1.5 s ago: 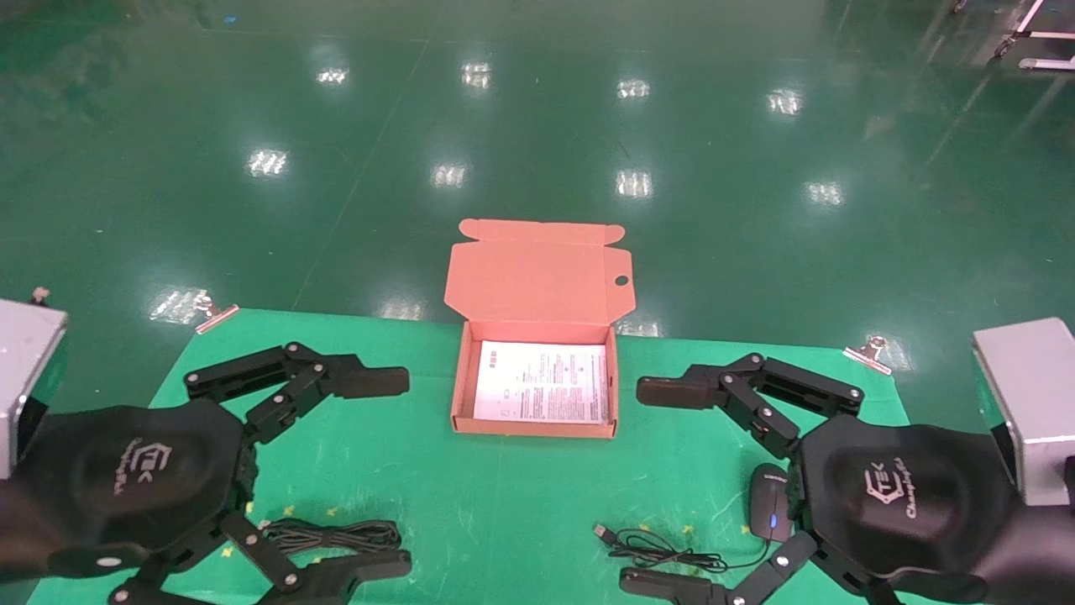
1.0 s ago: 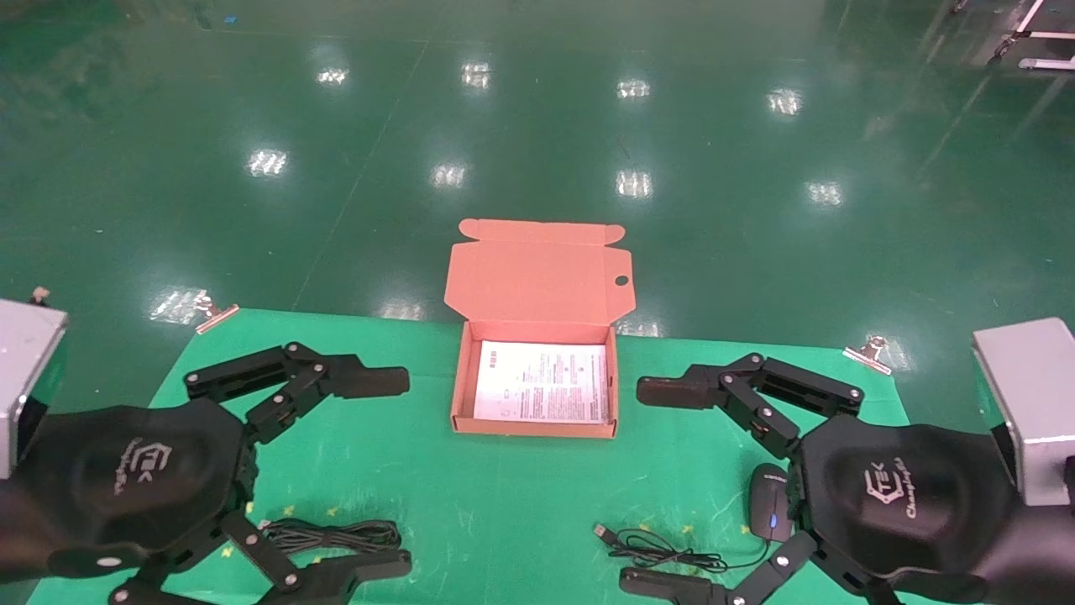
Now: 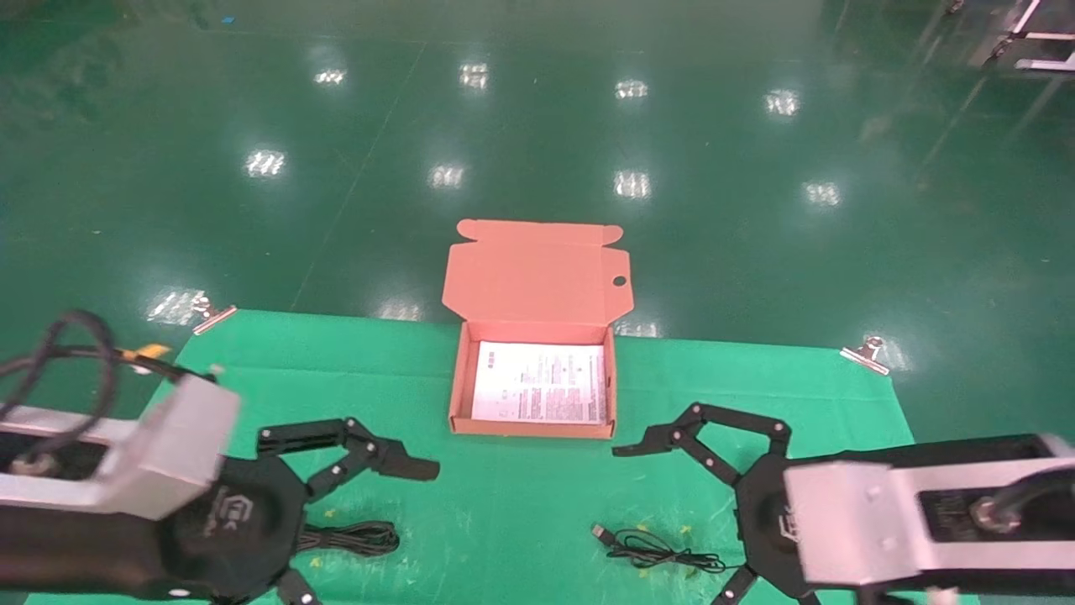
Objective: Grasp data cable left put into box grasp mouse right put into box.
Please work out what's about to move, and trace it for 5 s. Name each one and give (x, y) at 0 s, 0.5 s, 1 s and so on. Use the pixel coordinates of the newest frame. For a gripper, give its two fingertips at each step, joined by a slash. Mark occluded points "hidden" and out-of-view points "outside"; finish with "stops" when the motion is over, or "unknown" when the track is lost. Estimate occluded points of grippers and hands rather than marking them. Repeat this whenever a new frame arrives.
coiled black data cable: (331, 536) (331, 536) (331, 536) (331, 536) (331, 536) (331, 536) (331, 536) (331, 536) (326, 481) (321, 425) (338, 320)
black wired mouse: (769, 504) (769, 504) (769, 504) (769, 504) (769, 504) (769, 504) (769, 504) (769, 504) (761, 472) (752, 441) (682, 349)
robot's left gripper: outside/(425, 485) outside/(389, 533) (316, 586)/(345, 508) (322, 577)/(343, 506) (332, 576)/(342, 509) (318, 579)/(331, 512) (318, 577)/(329, 517) (323, 567)/(330, 529) (327, 555)/(329, 541) (322, 482)/(324, 474) (328, 311)/(330, 303)
robot's right gripper: (641, 598)/(631, 471) (695, 568)/(663, 481) (708, 558)/(675, 488) (690, 560)/(665, 492) (679, 571)/(661, 504) (688, 565)/(670, 500) (688, 558)/(673, 500) (680, 549)/(671, 513) (675, 538)/(672, 525) (681, 463)/(681, 458) (646, 250)/(647, 245)

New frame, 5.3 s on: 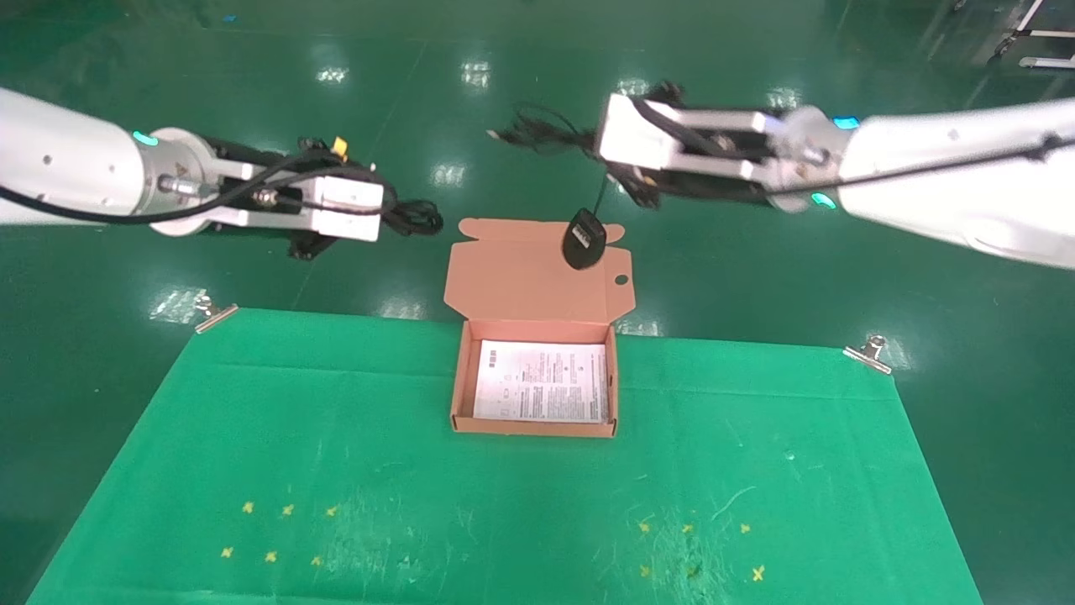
coiled black data cable: (368, 213) (385, 151) (363, 190) (342, 229) (312, 270) (284, 299) (279, 302) (279, 302) (296, 305) (383, 315) (463, 328)
black wired mouse: (584, 239) (526, 185) (537, 229) (548, 273) (533, 302) (508, 335) (511, 380) (500, 389) (503, 391) (506, 394) (509, 397)
robot's left gripper: (349, 229)/(350, 220) (366, 165)/(366, 156) (367, 149)/(366, 140) (349, 217)/(349, 209) (307, 278)/(307, 270) (265, 318)/(265, 310) (260, 321)/(260, 313) (260, 321)/(260, 314) (284, 322)/(284, 314) (369, 327)/(370, 320) (463, 340)/(465, 333)
robot's right gripper: (589, 154)/(590, 148) (521, 66)/(522, 59) (510, 52)/(511, 45) (517, 120)/(518, 114) (508, 200)/(509, 194) (489, 252)/(490, 247) (483, 313)/(483, 308) (527, 346)/(529, 341) (541, 354)/(543, 348) (588, 339)/(595, 319) (680, 323)/(700, 276)

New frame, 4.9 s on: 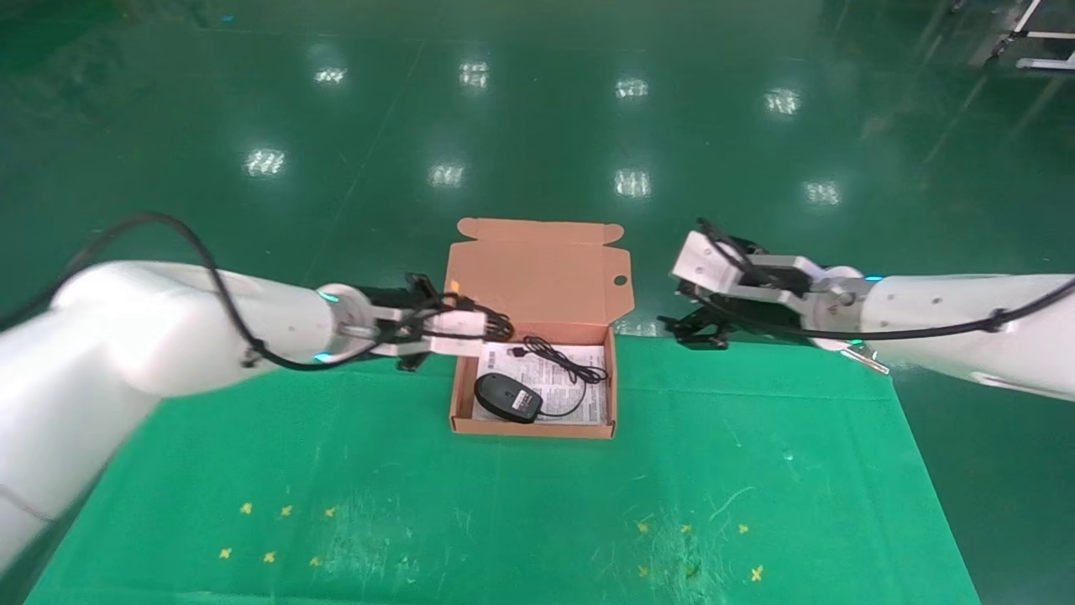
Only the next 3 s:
coiled black data cable: (452, 323) (509, 348) (534, 362) (536, 368) stops
robot's left gripper: (446, 335)/(447, 328) (512, 354)/(514, 348) (525, 362)/(526, 355) (513, 350)/(516, 335) (488, 293)/(491, 256) (493, 354)/(486, 296) (504, 402)/(486, 336)
robot's right gripper: (662, 320)/(679, 280) (726, 341)/(753, 282) (734, 345)/(763, 283) (735, 329)/(764, 266) (741, 266)/(771, 194) (707, 321)/(737, 252) (663, 386)/(692, 315)

